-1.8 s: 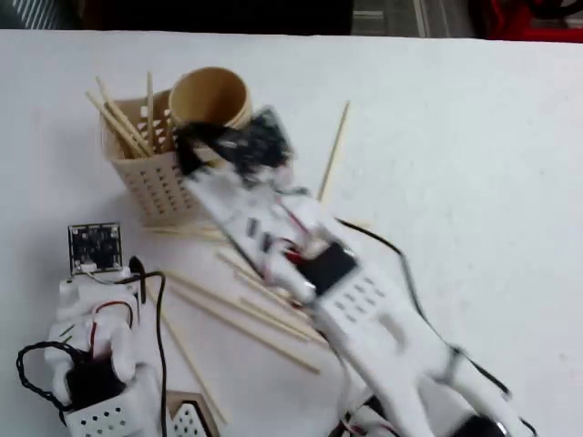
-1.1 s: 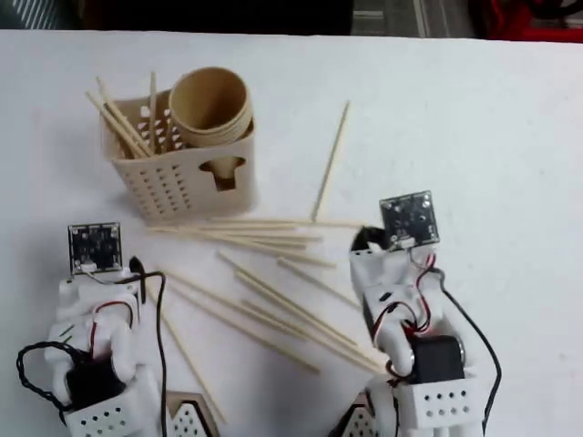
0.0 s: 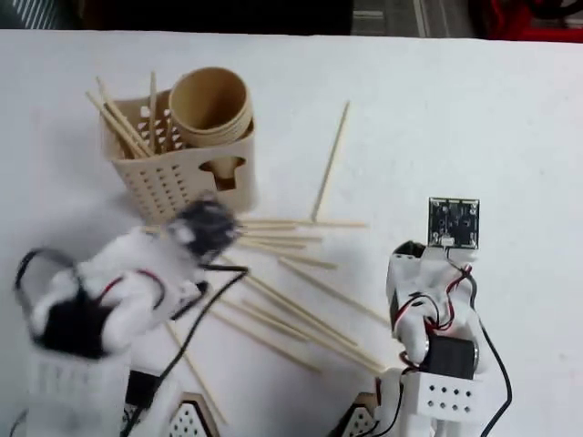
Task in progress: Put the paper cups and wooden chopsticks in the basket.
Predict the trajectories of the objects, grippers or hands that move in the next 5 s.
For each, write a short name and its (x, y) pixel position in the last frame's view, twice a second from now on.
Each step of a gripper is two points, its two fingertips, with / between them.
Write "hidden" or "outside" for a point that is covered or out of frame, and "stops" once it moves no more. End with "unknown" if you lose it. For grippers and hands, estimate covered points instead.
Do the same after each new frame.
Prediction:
wooden chopstick: (233, 303) (233, 303) (231, 303) (230, 303) (228, 302) (214, 261) (201, 219) (172, 141) (122, 76) (118, 71) (148, 109)
wooden chopstick: (312, 337) (312, 337) (311, 319) (309, 301) (308, 283) (291, 217) (275, 151) (208, 73) (127, 30) (113, 40) (126, 107)
wooden chopstick: (309, 320) (309, 320) (311, 316) (312, 312) stops
wooden chopstick: (183, 351) (183, 351) (179, 353) (176, 355) stops
left gripper: (189, 266)/(206, 286) (251, 287)/(248, 320) (257, 287)/(256, 312) (264, 287)/(264, 304) (271, 288)/(272, 296) (246, 246)/(249, 252) (220, 204)/(225, 209) (180, 125)/(188, 129) (121, 51)/(134, 53) (115, 65)/(127, 66) (119, 94)/(152, 97)
right gripper: (404, 243)/(414, 241) (404, 243)/(414, 241) (404, 244)/(414, 242) (404, 245)/(414, 243) (404, 246)/(414, 244) (411, 245)/(420, 244) (417, 244)/(426, 243) stops

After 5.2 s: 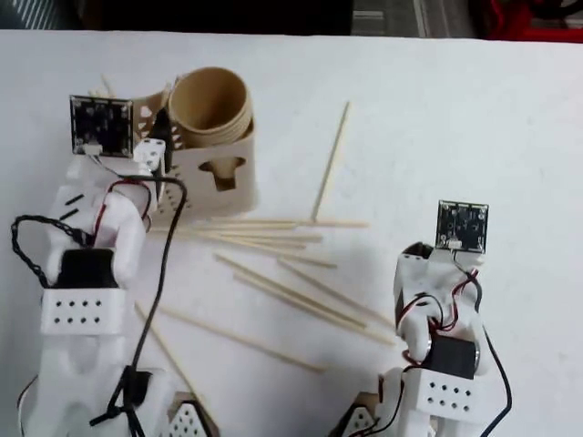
wooden chopstick: (291, 291) (291, 291) (291, 291) (291, 291) (290, 292) (288, 293) (280, 291) (266, 280) hidden (210, 59) (140, 27)
wooden chopstick: (314, 309) (314, 309) (314, 309) (314, 309) (311, 305) (302, 297) (293, 292) (281, 278) hidden (217, 50) (143, 20)
wooden chopstick: (343, 297) (343, 297) (343, 297) (343, 297) (345, 292) (352, 278) (354, 266) stops
left gripper: (120, 106)/(164, 108) (159, 141)/(200, 153) (232, 209)/(254, 237) (278, 263)/(283, 298) (293, 280)/(292, 312) (295, 286)/(296, 302) (292, 284)/(293, 295) (284, 258)/(287, 267) (255, 187)/(261, 194) (199, 84)/(209, 88) (135, 23)/(150, 23)
right gripper: (414, 244)/(424, 243) (414, 244)/(424, 243) (418, 242)/(427, 241) (427, 243)/(436, 242) (434, 245)/(443, 244) stops

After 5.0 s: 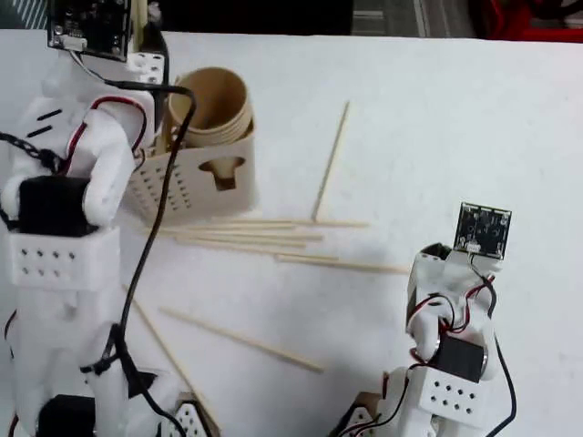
wooden chopstick: (140, 27) (160, 52) (161, 105) (156, 133) stops
wooden chopstick: (143, 20) (163, 45) (167, 100) (164, 130) stops
wooden chopstick: (257, 249) (257, 249) (257, 249) (257, 249) (257, 249) (257, 249) (257, 250) (256, 255) (255, 265) stops
wooden chopstick: (221, 228) (221, 228) (221, 228) (221, 228) (221, 228) (221, 228) (221, 228) (223, 232) (228, 245) (228, 238) (226, 229)
wooden chopstick: (228, 238) (228, 238) (228, 238) (228, 238) (228, 238) (228, 238) (228, 238) (227, 244) (226, 262) (227, 269) (230, 276)
left gripper: (135, 23)/(150, 23) (154, 60)/(169, 60) (143, 77)/(176, 81) (207, 131)/(247, 149) (274, 188)/(301, 219) (294, 216)/(306, 253) (284, 213)/(291, 244) (285, 222)/(289, 241) (293, 232)/(296, 241) (299, 220)/(302, 227) (299, 184)/(303, 192)

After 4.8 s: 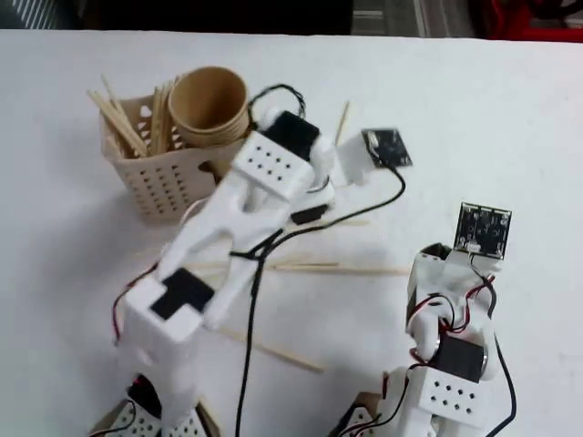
wooden chopstick: (356, 270) (356, 270) (356, 270) (356, 270) (356, 270) (356, 270) (357, 270) (357, 270) (358, 270) (375, 286) (391, 301)
wooden chopstick: (255, 265) (255, 265) (255, 265) (255, 265) (255, 265) (255, 265) (255, 265) (255, 265) (255, 265) (264, 267) (273, 269)
wooden chopstick: (226, 229) hidden hidden (117, 68) (118, 89) (138, 166) stops
left gripper: (305, 202)/(308, 209) (267, 147)/(274, 154) (151, 59)/(165, 61) (97, 2)/(113, 2) (97, 25)/(111, 25) (97, 53)/(145, 56) (88, 75)/(137, 76) (80, 98)/(129, 96) (71, 120)/(121, 117) stops
right gripper: (434, 245)/(443, 244) (434, 245)/(443, 244) (429, 242)/(438, 241) (405, 236)/(414, 235) (399, 236)/(408, 235) (372, 249)/(383, 243) (344, 258)/(353, 248) (316, 267)/(323, 253) (288, 276)/(293, 259) (304, 282)/(308, 268) (319, 289)/(323, 277)

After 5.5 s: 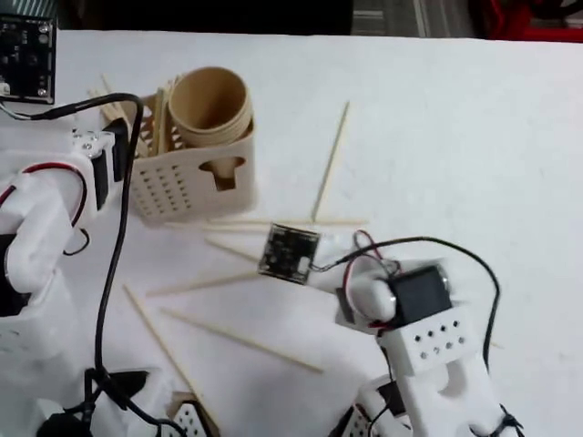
wooden chopstick: (408, 316) hidden hidden hidden hidden (328, 291) (331, 299) (334, 306) (335, 310) stops
wooden chopstick: (282, 270) (282, 270) (282, 270) (282, 270) (281, 272) (277, 280) (283, 281) (290, 283) (293, 284) (289, 287) (285, 300)
wooden chopstick: (228, 280) (228, 280) (228, 280) (228, 280) (228, 280) (227, 280) (250, 286) (274, 292) (288, 296) stops
left gripper: (71, 122)/(121, 118) (74, 129)/(123, 127) (77, 136)/(124, 135) (77, 137)/(125, 137) (87, 140)/(131, 143) (87, 140)/(131, 143) (84, 162)/(131, 164) (82, 183)/(130, 185) (79, 202)/(129, 204) stops
right gripper: (335, 295)/(338, 286) (306, 289)/(311, 272) (277, 283)/(285, 258) (271, 282)/(280, 255) (268, 290)/(275, 261) (258, 278)/(261, 268) (278, 284)/(284, 268) (299, 290)/(306, 269) (293, 309)/(302, 280) (282, 296)/(288, 280) (277, 299)/(280, 290)

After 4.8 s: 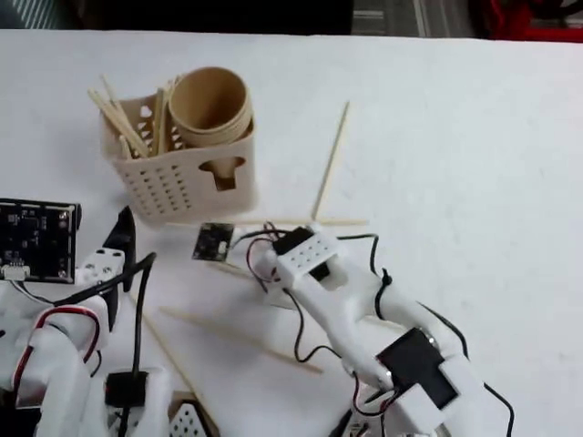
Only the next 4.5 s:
wooden chopstick: (333, 305) (340, 318) (338, 295) (299, 226) (232, 159) (165, 91) (171, 121) (178, 151) (179, 157) (179, 157)
wooden chopstick: (286, 289) (288, 303) (286, 264) (256, 184) (207, 117) (159, 50) (144, 97) (130, 144) (128, 153) (128, 153)
left gripper: (78, 205)/(128, 207) (78, 205)/(128, 207) (78, 207)/(127, 209) (76, 216)/(123, 216) (75, 233)/(115, 226) (75, 249)/(108, 237) (79, 254)/(112, 242) (83, 258)/(116, 247) stops
right gripper: (276, 289)/(280, 280) (281, 303)/(285, 294) (287, 272)/(293, 264) (262, 196)/(273, 190) (205, 118)/(221, 113) (148, 40)/(169, 36) (198, 70)/(230, 62) (248, 100)/(290, 88) (302, 137)/(341, 132) (316, 162)/(347, 160)

